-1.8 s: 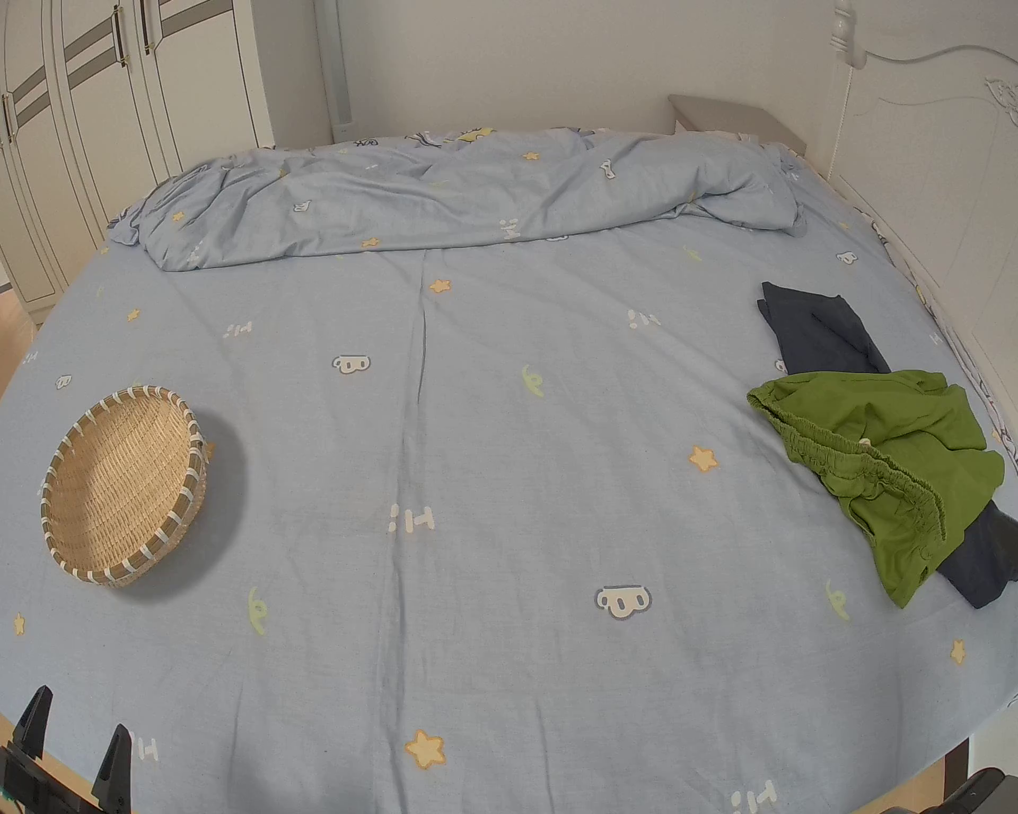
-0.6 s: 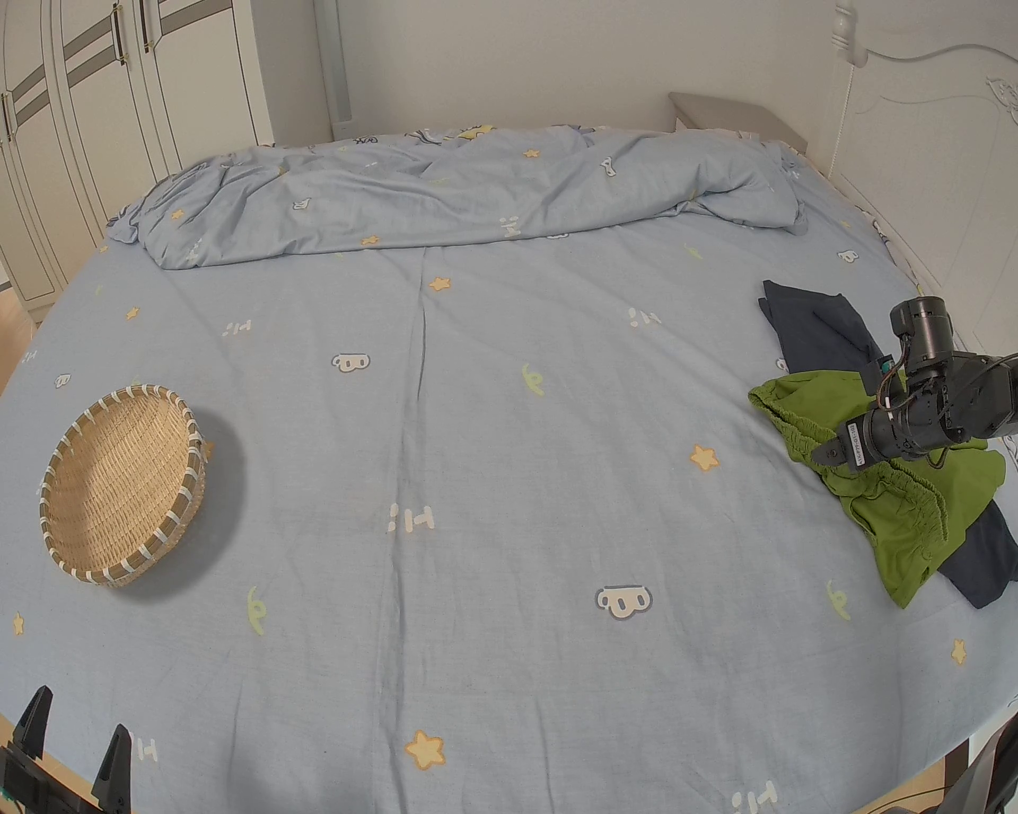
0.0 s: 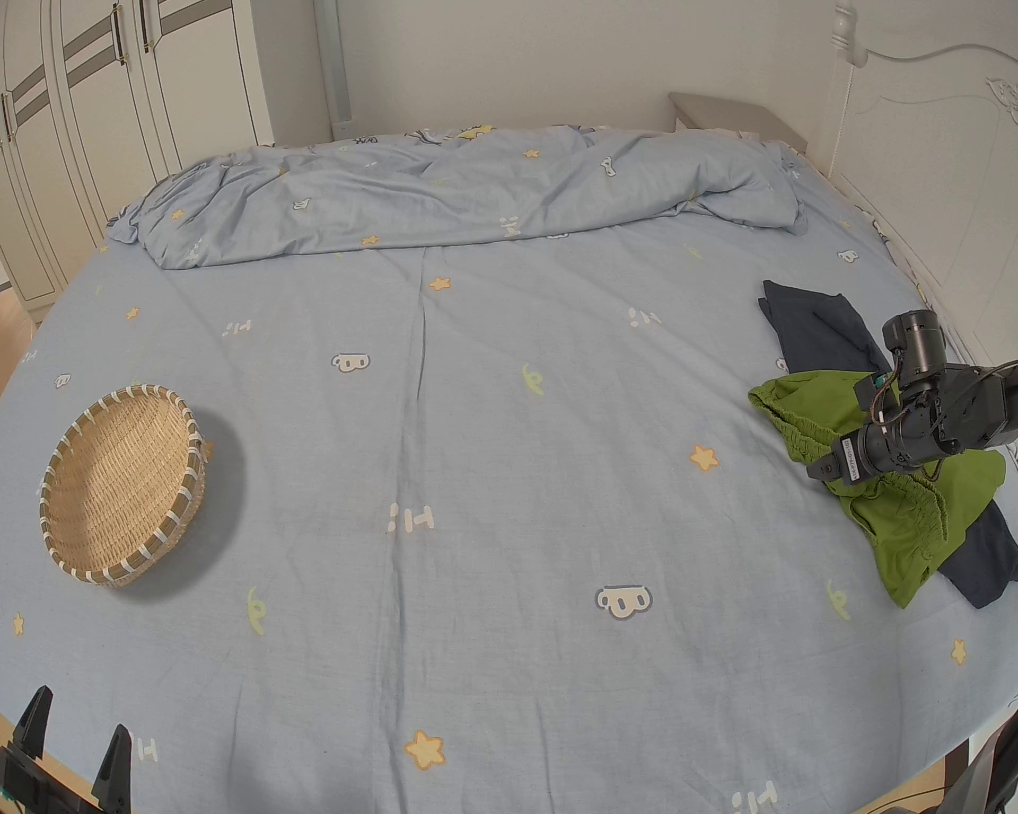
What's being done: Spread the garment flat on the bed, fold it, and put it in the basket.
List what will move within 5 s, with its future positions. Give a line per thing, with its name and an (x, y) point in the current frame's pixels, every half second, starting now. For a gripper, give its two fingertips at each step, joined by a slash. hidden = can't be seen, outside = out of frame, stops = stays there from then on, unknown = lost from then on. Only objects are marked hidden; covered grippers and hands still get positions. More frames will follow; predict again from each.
green drawstring shorts: (891, 461) (892, 462) (869, 469) (752, 499) (635, 530) (561, 551) (553, 557) (544, 563) stops
robot's left gripper: (48, 684)/(119, 722) (47, 684)/(119, 722) (47, 684)/(119, 722) (48, 684)/(119, 722) (47, 684)/(119, 722) (47, 684)/(119, 722) (48, 684)/(120, 722) outside/(14, 659) (133, 616)/(185, 629) (285, 656)/(349, 649) (317, 634)/(380, 620)
robot's right gripper: (812, 470)/(871, 443) (835, 465)/(842, 462) (826, 455)/(833, 455) (678, 451)/(688, 453) (447, 390)/(460, 393) (366, 427)/(383, 429) (310, 507)/(432, 502) (453, 471)/(561, 476) (650, 454)/(726, 477) (742, 472)/(795, 503) (765, 477)/(813, 508)

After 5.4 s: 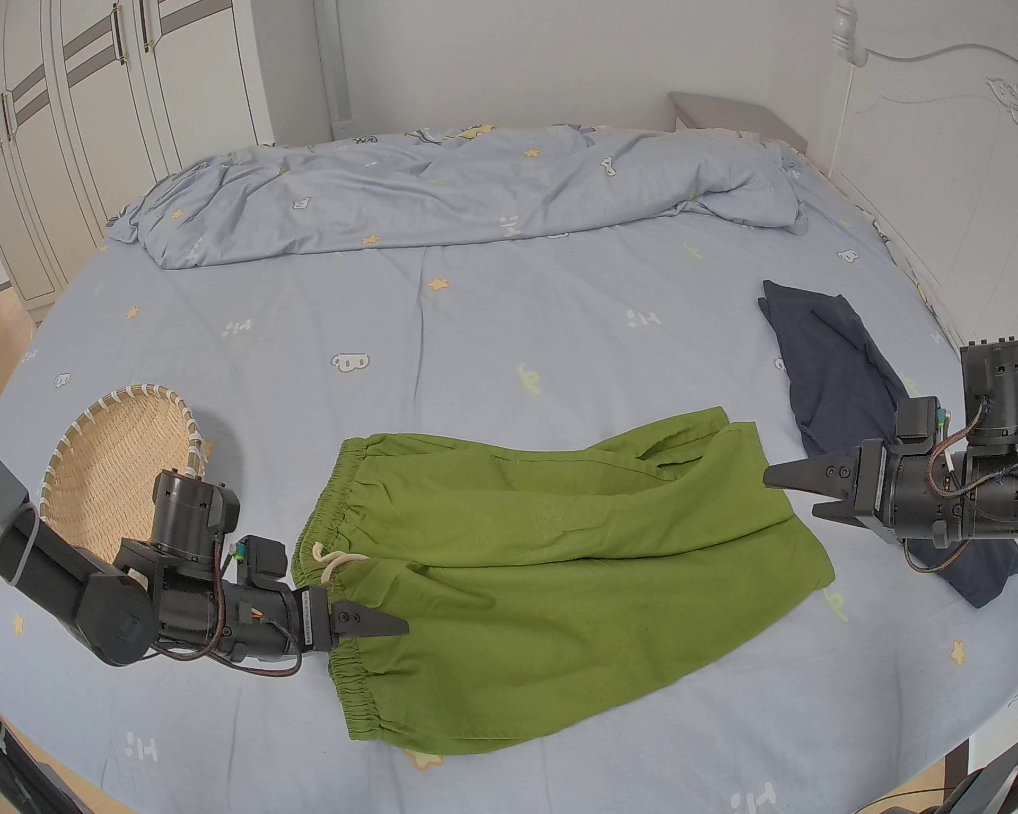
green drawstring shorts: (541, 566) (541, 567) (542, 569) (542, 571) (536, 576) (508, 585) (504, 585) (504, 586) (504, 587) (506, 595) (521, 627)
robot's left gripper: (346, 633)/(406, 620) (358, 681)/(421, 677) (377, 709)/(443, 715) (389, 716)/(413, 718) (357, 720)/(364, 720) (270, 713)/(276, 712) (268, 708)/(274, 708) (269, 710)/(274, 710) (270, 712)/(275, 712) (267, 712)/(272, 711) (261, 732)/(266, 732)
robot's right gripper: (768, 478)/(815, 508) (771, 475)/(818, 505) (774, 472)/(821, 502) (774, 472)/(821, 503) (792, 489)/(840, 516) (786, 572)/(831, 593) (761, 615)/(800, 630) (749, 626)/(787, 640) (760, 623)/(785, 634) (786, 623)/(789, 624) (827, 676)/(831, 677)

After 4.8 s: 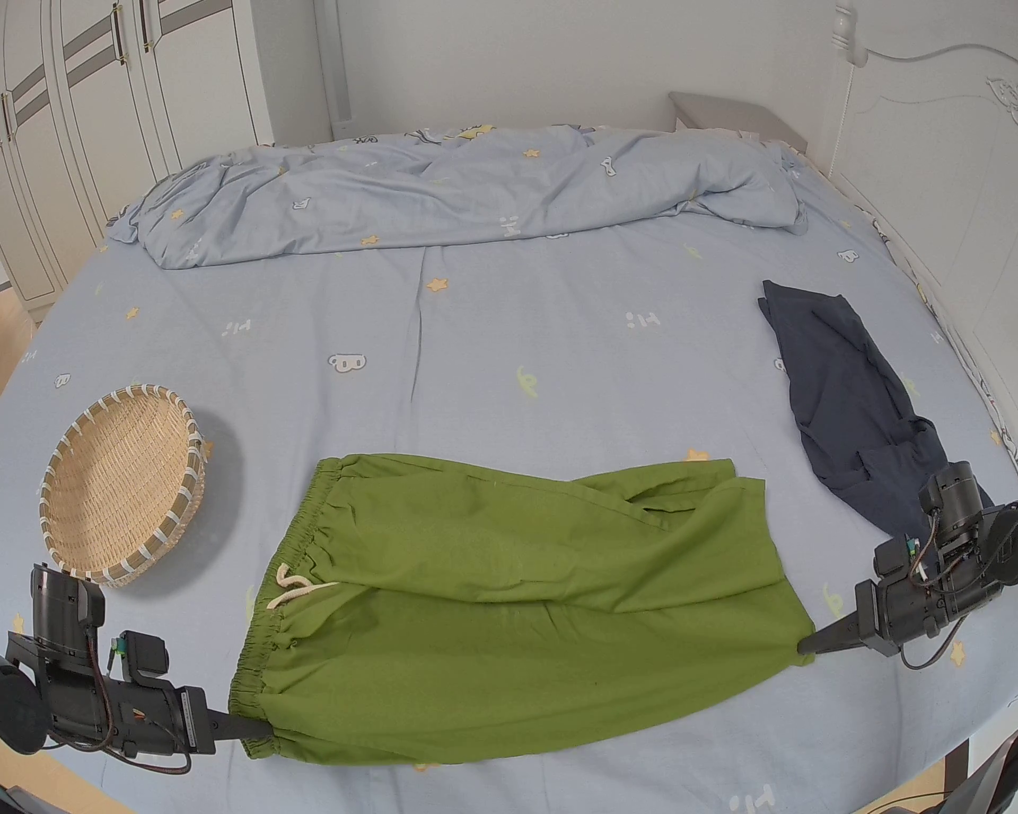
green drawstring shorts: (509, 606) (526, 650) (525, 680) (527, 684) (527, 684) (527, 684) (527, 684) (527, 683) (527, 682) (524, 677) (520, 671)
robot's left gripper: (263, 721)/(268, 720) (256, 765)/(262, 766) (259, 785)/(265, 787) (246, 790)/(296, 804) (201, 689)/(252, 690) (223, 478)/(269, 455) (320, 506)/(371, 489) (333, 519)/(384, 504) (360, 520)/(365, 519) (343, 503)/(347, 502) (328, 492)/(333, 490)
robot's right gripper: (803, 647)/(805, 648) (837, 722)/(841, 721) (826, 753)/(830, 752) (794, 765)/(844, 746) (798, 657)/(846, 652) (797, 501)/(843, 509) (784, 504)/(832, 511) (780, 509)/(828, 515) (782, 505)/(830, 512) (800, 515)/(846, 528) (771, 571)/(819, 577)

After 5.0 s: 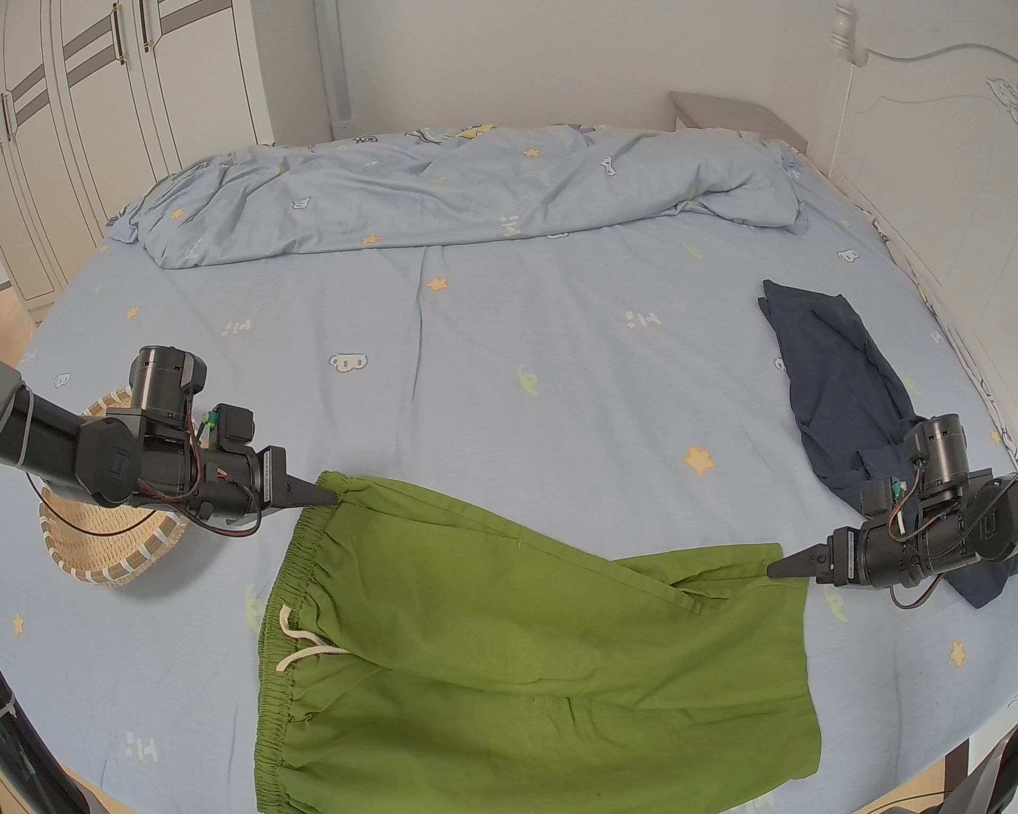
green drawstring shorts: (520, 671) (519, 669) (519, 669) (521, 661) (531, 622) (533, 596) (528, 590) (526, 592) (530, 602) stops
robot's left gripper: (328, 492)/(333, 490) (322, 486)/(326, 484) (322, 485)/(327, 484) (316, 480)/(321, 478) (287, 450)/(292, 448) (261, 428)/(265, 426) (251, 421)/(255, 419) (260, 430)/(264, 428) (264, 439)/(281, 432) (255, 441)/(300, 422) (244, 602)/(288, 589)
robot's right gripper: (771, 571)/(819, 577) (761, 579)/(806, 583) (790, 574)/(794, 575) (810, 536)/(813, 537) (814, 420)/(817, 421) (769, 340)/(773, 341) (741, 313)/(746, 314) (722, 334)/(726, 335) (704, 340)/(724, 343) (686, 351)/(745, 361) (743, 465)/(802, 475)

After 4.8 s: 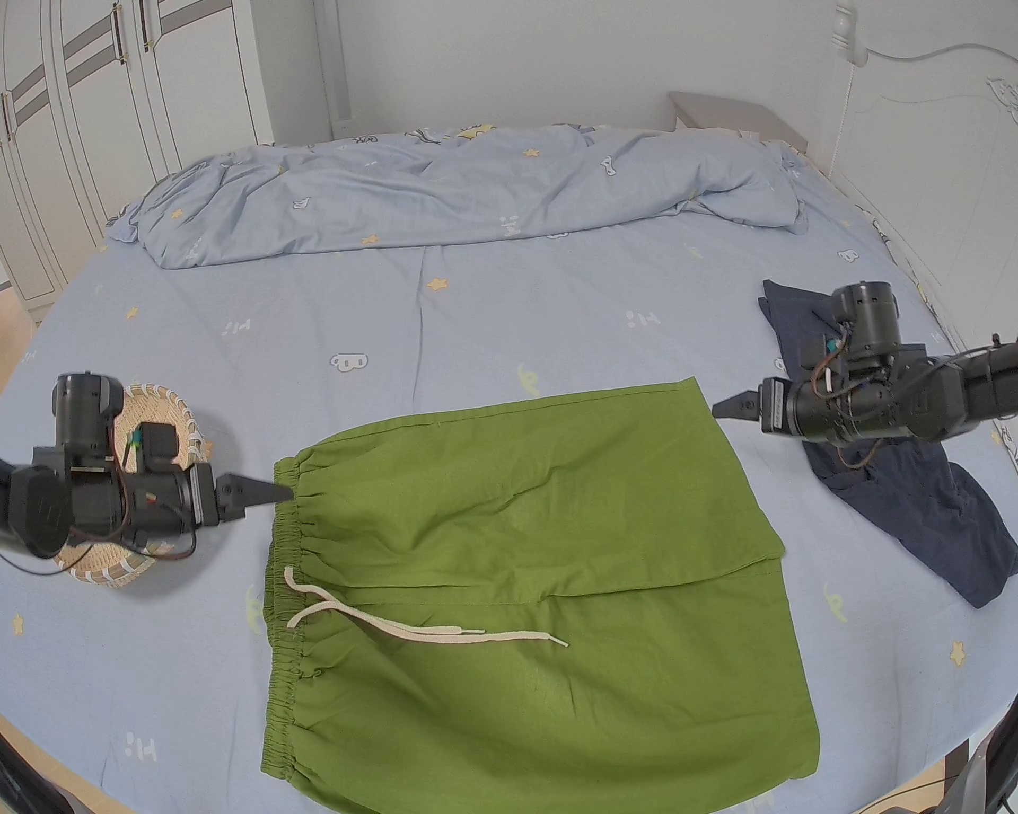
robot's left gripper: (243, 512)/(288, 494) (244, 699)/(290, 698) (252, 733)/(302, 741) (273, 752)/(322, 761) (284, 755)/(320, 761) (279, 765)/(283, 765) (273, 760)/(277, 760) stops
robot's right gripper: (719, 417)/(778, 427) (775, 523)/(832, 531) (776, 545)/(832, 547) (778, 541)/(834, 543) (778, 544)/(834, 546) (777, 564)/(834, 566) (778, 718)/(826, 718) (761, 760)/(810, 757) (754, 781)/(803, 776) (790, 768)/(794, 768) (810, 749)/(814, 749)

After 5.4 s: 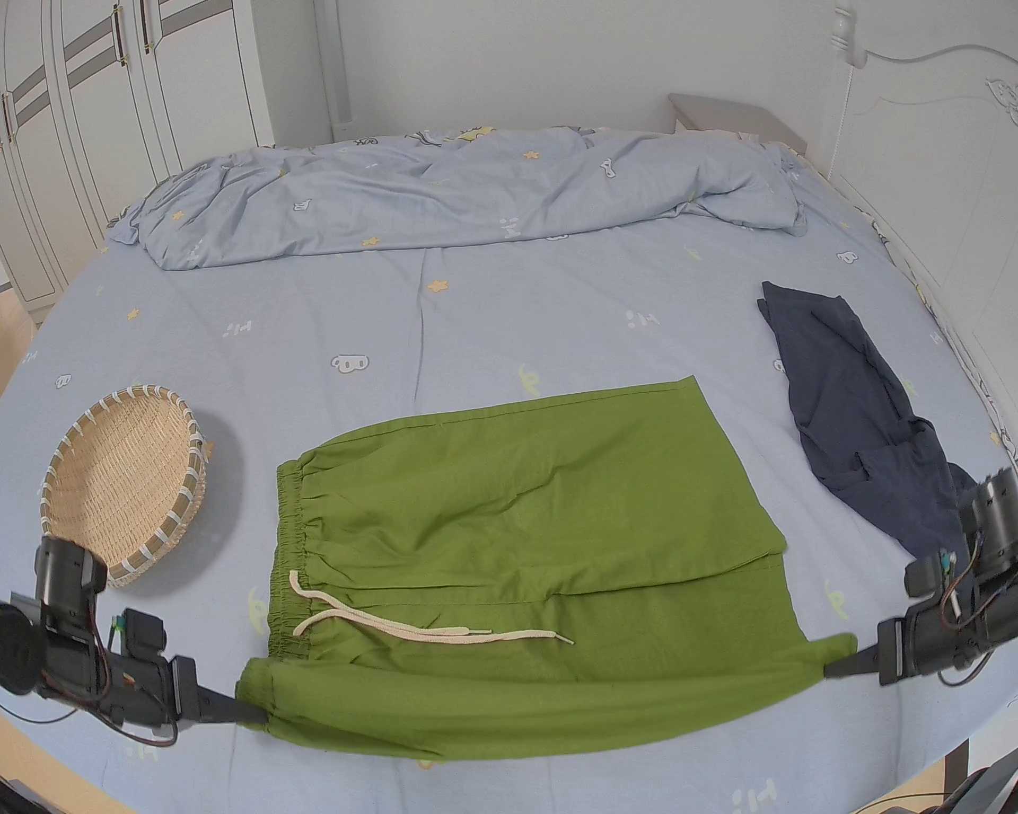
green drawstring shorts: (533, 582) (531, 523) (543, 509) (534, 502) (522, 495) (518, 498) (517, 501) stops
robot's left gripper: (258, 707)/(262, 705) (209, 547)/(213, 543) (219, 493)/(223, 488) (223, 491)/(227, 487) (242, 467)/(246, 462) (244, 469)/(248, 465) (251, 471)/(255, 467) (260, 476)/(264, 473) (268, 473)/(272, 469) (257, 483)/(299, 445) (276, 479)/(321, 438)
robot's right gripper: (830, 668)/(834, 668) (873, 489)/(877, 490) (857, 457)/(861, 457) (803, 387)/(808, 389) (773, 365)/(778, 367) (758, 380)/(762, 382) (747, 385)/(751, 386) (737, 391)/(741, 392) (735, 393)/(740, 395) (700, 387)/(756, 408) (698, 397)/(755, 418)

